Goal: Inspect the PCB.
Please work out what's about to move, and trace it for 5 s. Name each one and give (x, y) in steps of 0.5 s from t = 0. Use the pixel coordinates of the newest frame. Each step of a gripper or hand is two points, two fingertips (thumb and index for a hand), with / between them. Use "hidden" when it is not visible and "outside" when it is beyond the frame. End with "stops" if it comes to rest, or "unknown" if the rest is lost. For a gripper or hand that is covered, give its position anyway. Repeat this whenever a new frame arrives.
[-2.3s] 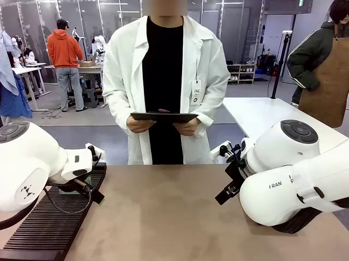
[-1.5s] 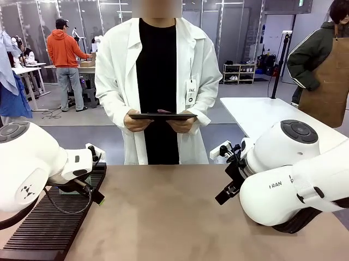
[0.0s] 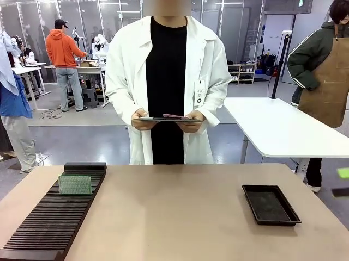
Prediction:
robot's left gripper: outside outside outside outside outside (19, 180)/(35, 157) (21, 179)/(36, 156) (36, 173)/(49, 156) (52, 165)/(64, 152) (61, 171)/(71, 160) (61, 184)/(72, 175)
robot's right gripper: (331, 192)/(338, 174) outside stops

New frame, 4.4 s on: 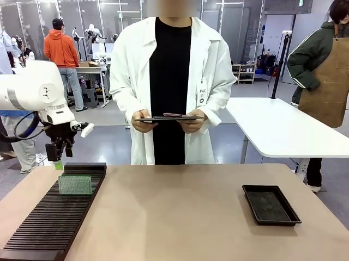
green circuit board: (75, 185) (75, 185) (75, 185) (75, 185) (75, 185) (72, 177) (74, 166) (82, 160) (91, 153) (98, 154) (98, 154)
black clipboard with paper: (169, 118) (171, 120) (172, 120) (174, 122) (174, 123) (172, 123) (171, 123) (170, 123) (170, 123) (171, 125) (174, 125)
dark pink pen: (175, 115) (177, 116) (179, 117) (181, 119) (181, 120) (180, 120) (179, 120) (179, 121) (178, 121) (180, 123) (182, 123)
hand on the left: (149, 116)/(158, 123) (150, 118)/(159, 124) (151, 118)/(159, 124) (153, 119)/(160, 125) (153, 119)/(160, 126) (153, 119)/(158, 127) (152, 120)/(157, 127) (151, 120)/(157, 127) (151, 120)/(156, 127) (151, 121)/(154, 129) (148, 122)/(152, 129)
hand on the right: (188, 114)/(177, 121) (189, 116)/(179, 123) (190, 116)/(181, 123) (191, 118)/(183, 125) (191, 119)/(184, 126) (191, 119)/(184, 127) (190, 119)/(183, 127) (190, 119)/(183, 128) (189, 120)/(183, 128) (191, 120)/(185, 130) (192, 120)/(186, 130)
robot's left gripper: (60, 169)/(71, 157) (61, 182)/(72, 172) (64, 191)/(70, 185) (64, 192)/(66, 192) (65, 191)/(66, 191) (64, 188)/(65, 187) (53, 171)/(54, 171) (75, 177)/(75, 177) (96, 161)/(96, 162) (107, 160)/(107, 161) (105, 160)/(105, 161)

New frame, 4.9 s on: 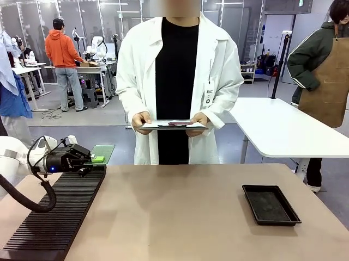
green circuit board: (98, 154) (98, 154) (98, 154) (98, 154) (98, 155) (98, 155) (101, 153) (120, 136) (144, 111) (162, 111) (172, 108)
black clipboard with paper: (173, 125) (179, 123) (191, 120) (195, 116) (191, 117) (185, 118) (179, 125) (182, 131) (179, 128) (181, 126) (185, 126)
dark pink pen: (181, 123) (187, 122) (198, 118) (202, 112) (198, 113) (191, 114) (187, 125) (190, 131) (188, 129) (189, 127) (193, 126)
hand on the left: (149, 122)/(153, 129) (143, 122)/(149, 129) (118, 134)/(125, 136) (101, 145)/(97, 149) (98, 148)/(92, 152) (98, 148)/(92, 152) (101, 145)/(94, 148) (118, 128)/(113, 132) (129, 106)/(133, 111) (148, 106)/(152, 111) (159, 104)/(164, 108)
hand on the right: (191, 121)/(185, 130) (196, 120)/(190, 129) (206, 117)/(198, 124) (210, 111)/(197, 119) (202, 110)/(190, 119) (198, 112)/(187, 121) (196, 121)/(191, 131) (199, 124)/(196, 134) (197, 124)/(193, 133) (198, 121)/(194, 133) (201, 120)/(197, 132)
robot's left gripper: (105, 160)/(105, 161) (105, 160)/(105, 161) (105, 160)/(105, 161) (105, 160)/(105, 161) (105, 161)/(105, 161) (105, 161)/(105, 161) (102, 156)/(105, 166) (101, 150)/(105, 167) (98, 147)/(103, 167) stops

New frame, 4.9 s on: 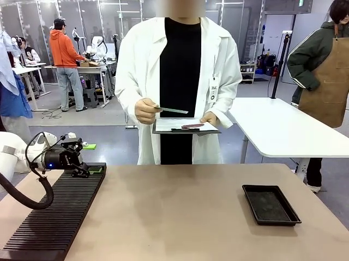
green circuit board: (171, 110) (177, 100) (180, 99) (182, 99) (193, 98) (208, 99) (213, 115) (210, 126) (207, 129) (215, 128) (216, 128)
black clipboard with paper: (185, 126) (186, 126) (188, 126) (191, 126) (199, 125) (203, 128) (197, 132) (190, 135) (191, 137) (198, 137) (201, 137)
dark pink pen: (193, 126) (194, 126) (196, 126) (198, 126) (208, 125) (211, 127) (205, 130) (197, 133) (201, 135) (208, 135) (210, 134)
hand on the left: (158, 106)/(162, 110) (164, 97)/(168, 99) (166, 95)/(170, 97) (168, 95)/(173, 96) (179, 95)/(184, 96) (194, 98)/(201, 106) (203, 113)/(206, 120) (202, 124)/(206, 130) (200, 126)/(204, 133) (208, 125)/(209, 132) (209, 124)/(211, 131)
hand on the right: (201, 120)/(196, 132) (202, 121)/(198, 133) (204, 121)/(199, 134) (206, 121)/(202, 134) (213, 120)/(209, 132) (218, 122)/(213, 134) (213, 122)/(207, 137) (209, 123)/(202, 140) (210, 127)/(204, 142) (215, 127)/(210, 143) (218, 126)/(213, 142)
robot's left gripper: (97, 149)/(102, 169) (97, 149)/(102, 169) (56, 155)/(63, 177) outside outside stops
robot's right gripper: outside outside outside outside outside outside outside outside outside (332, 174)/(335, 139) (282, 153)/(277, 118)

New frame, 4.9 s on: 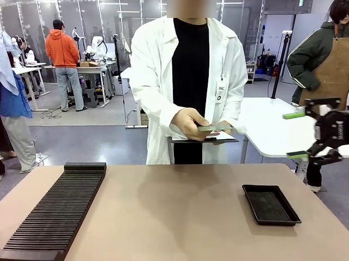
green circuit board: (216, 128) (216, 127) (217, 126) (218, 125) (219, 127) (219, 128) (219, 128) (219, 128) (219, 128) (219, 128) (223, 130)
black clipboard with paper: (201, 137) (202, 136) (203, 136) (203, 135) (203, 136) (203, 137) (204, 137) (203, 137) (201, 138) (197, 139) (192, 138)
dark pink pen: (210, 134) (211, 134) (211, 133) (212, 132) (212, 133) (212, 134) (212, 134) (211, 134) (209, 135) (204, 135) (199, 133)
hand on the left: (209, 124)/(210, 131) (209, 123)/(211, 130) (211, 122)/(213, 129) (211, 122)/(213, 129) (210, 123)/(211, 130) (211, 124)/(212, 132) (212, 125)/(213, 132) (212, 125)/(213, 132) (212, 125)/(214, 133) (207, 119)/(214, 140) (202, 114)/(209, 144)
hand on the right: (218, 126)/(213, 142) (218, 126)/(213, 142) (217, 126)/(213, 141) (217, 126)/(213, 141) (218, 126)/(214, 142) (218, 127)/(214, 142) (218, 127)/(214, 142) (216, 127)/(213, 142) (214, 127)/(210, 143) (211, 126)/(206, 142) (208, 124)/(202, 140)
robot's right gripper: (292, 155)/(288, 120) (248, 148)/(244, 113) (221, 142)/(219, 108) (210, 133)/(209, 125) (207, 130)/(207, 123) (207, 130)/(207, 129) stops

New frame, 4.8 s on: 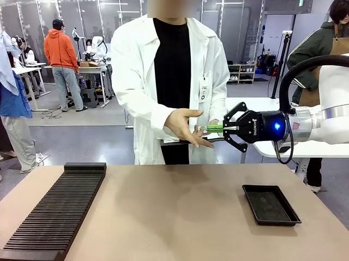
green circuit board: (219, 128) (230, 133) (241, 138) (251, 145) (259, 162) (267, 180) (268, 188) (267, 193) (267, 198) (269, 201) (270, 199)
black clipboard with paper: (194, 140) (190, 136) (186, 132) (183, 127) (182, 123) (181, 119) (182, 117) (183, 116) (186, 115) (199, 113) (195, 113)
dark pink pen: (201, 135) (196, 131) (192, 127) (188, 122) (183, 112) (179, 102) (175, 100) (172, 100) (171, 99) (180, 97) (174, 97)
hand on the left: (203, 113)/(213, 147) (199, 116)/(202, 139) (195, 119)/(192, 131) (191, 119)/(183, 123) (186, 109)/(181, 113) (181, 99)/(179, 104) (177, 97)/(176, 102) (174, 98)/(173, 102) (173, 97)/(173, 102) (182, 95)/(182, 100) (177, 95)/(176, 99)
hand on the right: (209, 125)/(203, 141) (206, 124)/(201, 137) (203, 123)/(199, 133) (200, 121)/(196, 129) (200, 118)/(193, 126) (200, 115)/(189, 122) (199, 114)/(188, 121) (198, 113)/(187, 120) (200, 111)/(189, 119) (214, 109)/(200, 116) (214, 109)/(200, 116)
robot's right gripper: (207, 130)/(207, 129) (207, 130)/(207, 129) (210, 131)/(210, 130) (249, 155)/(249, 154) (263, 180)/(263, 179) (262, 190)/(262, 189) (258, 199)/(257, 198) (259, 204)/(257, 200) (269, 205)/(255, 191) (272, 202)/(256, 188) (278, 195)/(260, 182)

